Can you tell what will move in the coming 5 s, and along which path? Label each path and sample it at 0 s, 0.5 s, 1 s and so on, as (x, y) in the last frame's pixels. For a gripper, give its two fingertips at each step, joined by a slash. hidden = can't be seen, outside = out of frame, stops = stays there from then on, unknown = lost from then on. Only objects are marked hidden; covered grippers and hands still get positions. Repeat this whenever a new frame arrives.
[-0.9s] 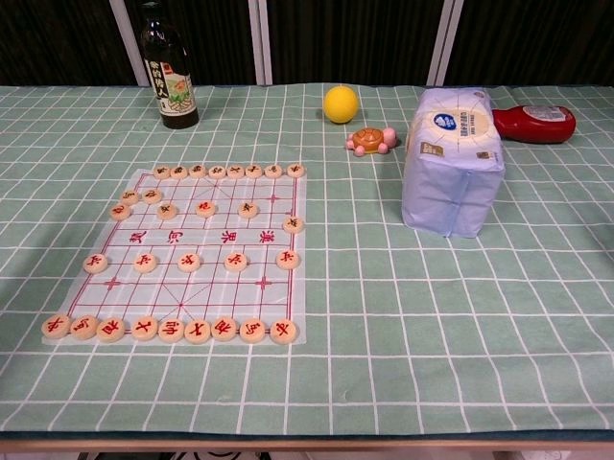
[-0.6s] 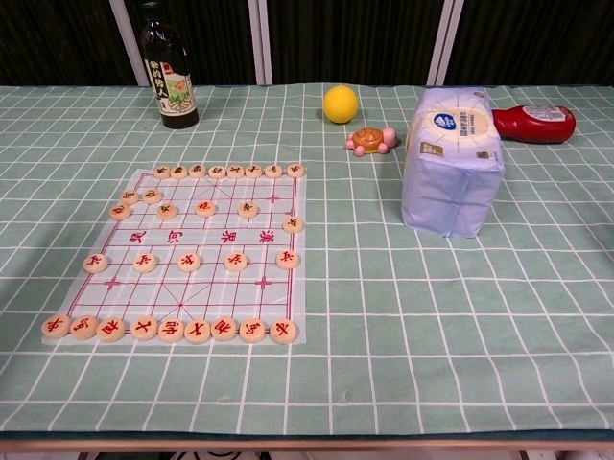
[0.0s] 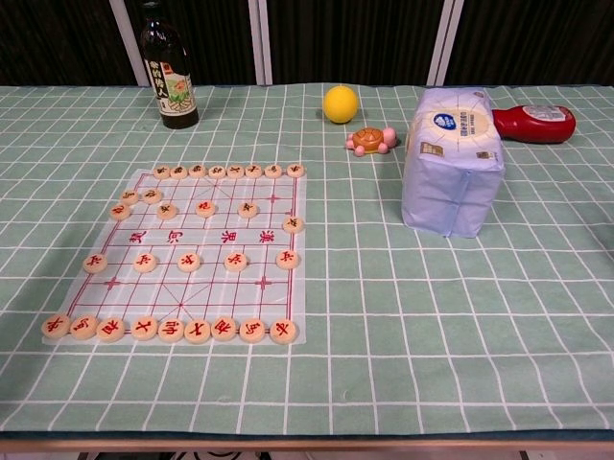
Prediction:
round wooden Chinese chess piece with red character: (56, 326) (56, 326) (56, 326) (56, 326) (56, 326) (56, 326) (56, 325) (59, 320) (63, 301) (71, 281) (76, 279)
gripper with orange fingertips: outside (21, 243)/(0, 286) (40, 292)/(21, 330) (61, 298)/(38, 336) (73, 301)/(50, 338) (73, 304)/(53, 338) (72, 307)/(55, 339) (72, 307)/(58, 334) (75, 291)/(63, 314) (82, 269)/(71, 292) (86, 268)/(76, 289)

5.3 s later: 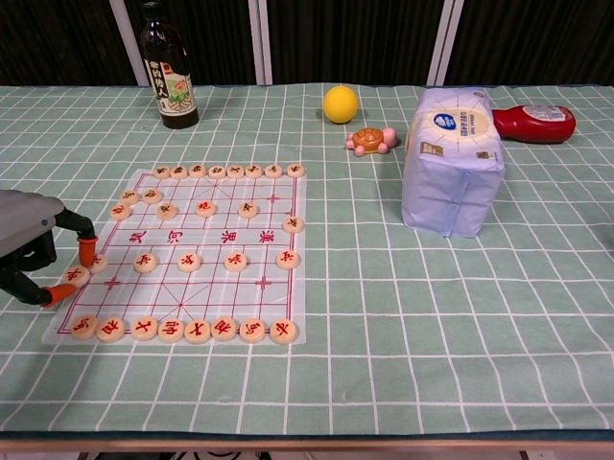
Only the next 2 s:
gripper with orange fingertips: (86, 265)/(76, 287) (85, 264)/(75, 285) (86, 265)/(75, 286) (87, 261)/(75, 284) (90, 249)/(80, 278)

